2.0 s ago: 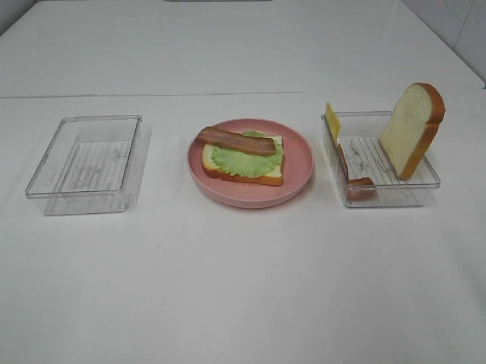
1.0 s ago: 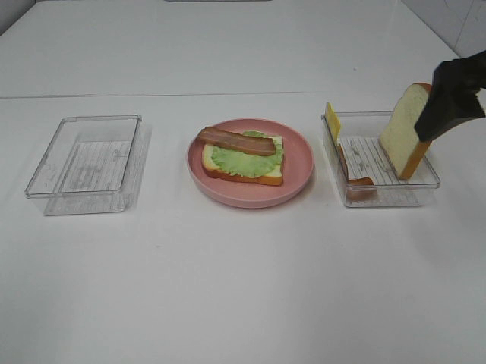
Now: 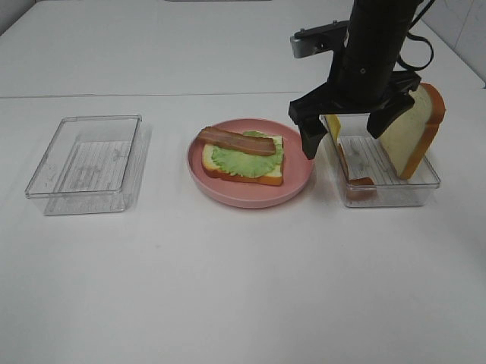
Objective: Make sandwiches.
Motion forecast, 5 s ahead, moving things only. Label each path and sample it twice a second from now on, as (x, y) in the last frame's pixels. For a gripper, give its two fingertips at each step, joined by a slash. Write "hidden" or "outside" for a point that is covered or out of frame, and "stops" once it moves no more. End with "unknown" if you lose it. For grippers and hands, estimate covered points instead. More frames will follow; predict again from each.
bacon strip: (352, 177) (352, 177) (352, 177) (352, 177) (353, 165) (355, 129) (306, 99) (234, 88) (219, 117) (221, 131) (235, 143)
black robot gripper: (310, 159)/(374, 138) (314, 177)/(376, 157) (325, 170)/(369, 159) (339, 165)/(352, 162) (349, 151)/(353, 149) (360, 111)/(364, 108) (309, 82)/(313, 80) (233, 73)/(237, 71) (217, 104)/(221, 102) (224, 120)/(227, 118) (255, 139)/(259, 136)

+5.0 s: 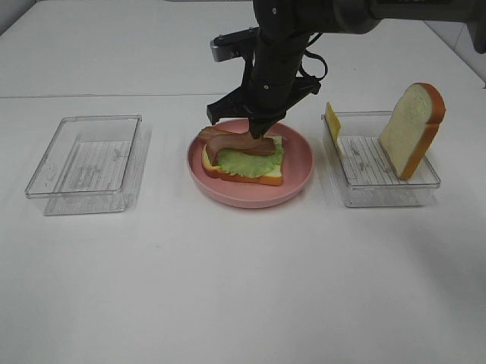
bacon strip: (235, 143) (244, 145) (252, 148) stops
yellow cheese slice: (333, 129) (333, 129) (333, 129) (333, 129) (333, 129) (333, 129) (333, 129) (333, 129) (333, 123) (332, 103) (325, 87)
black robot gripper: (255, 139)/(259, 136) (254, 141)/(280, 128) (254, 143)/(302, 119) (275, 104)/(332, 74) (305, 87)/(365, 62) (310, 106)/(367, 86) (299, 136)/(351, 118) (299, 140)/(346, 124) (313, 134)/(338, 122) (323, 107)/(336, 100) (324, 86)/(328, 84)

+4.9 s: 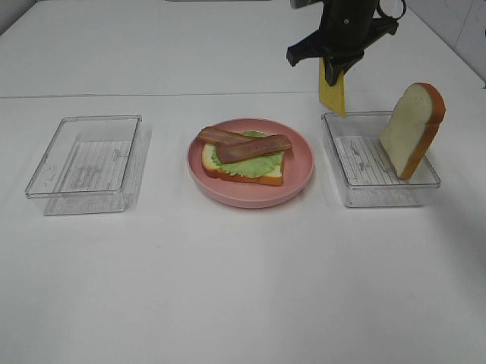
yellow cheese slice: (332, 86) (296, 90) (260, 93) (236, 109) (215, 129) (227, 145) (239, 150) (246, 152) stops
black robot gripper: (331, 86)/(335, 83) (295, 88)/(299, 85) (259, 91)/(262, 88) (235, 107)/(239, 104) (214, 127)/(219, 124) (235, 142)/(238, 139) (244, 145)/(256, 136) (238, 145)/(287, 118) (268, 114)/(321, 82) (338, 72)/(399, 42) (390, 63)/(453, 43)

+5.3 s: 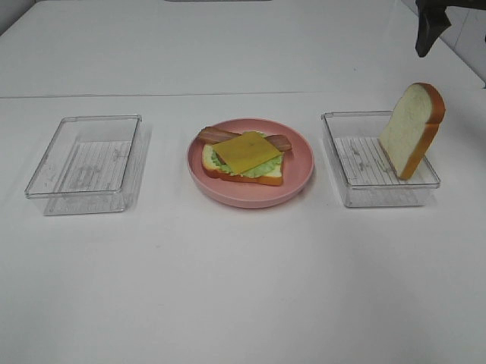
white bread slice: (412, 130) (412, 130) (412, 130) (415, 98) (356, 66) (312, 80) (277, 105) (241, 130) (241, 139) (245, 145) (245, 145)
black robot gripper: (421, 57)/(484, 43) (400, 105)/(462, 100) (400, 125)/(444, 118) (409, 96)/(437, 88) (351, 64)/(378, 54) (306, 77)/(335, 69) (269, 100)/(299, 96) (231, 123)/(264, 123) (237, 111)/(292, 106) (299, 70)/(360, 47) (347, 60)/(416, 34)

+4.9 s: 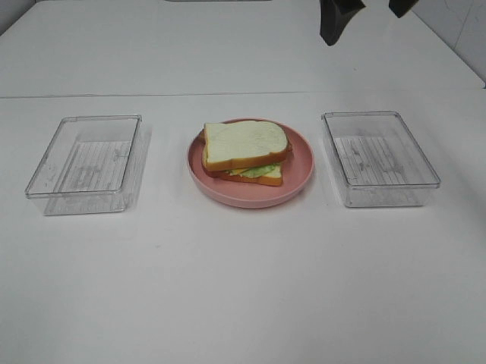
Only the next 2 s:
black robot gripper: (330, 45)/(399, 17) (419, 118)/(484, 99) outside outside outside

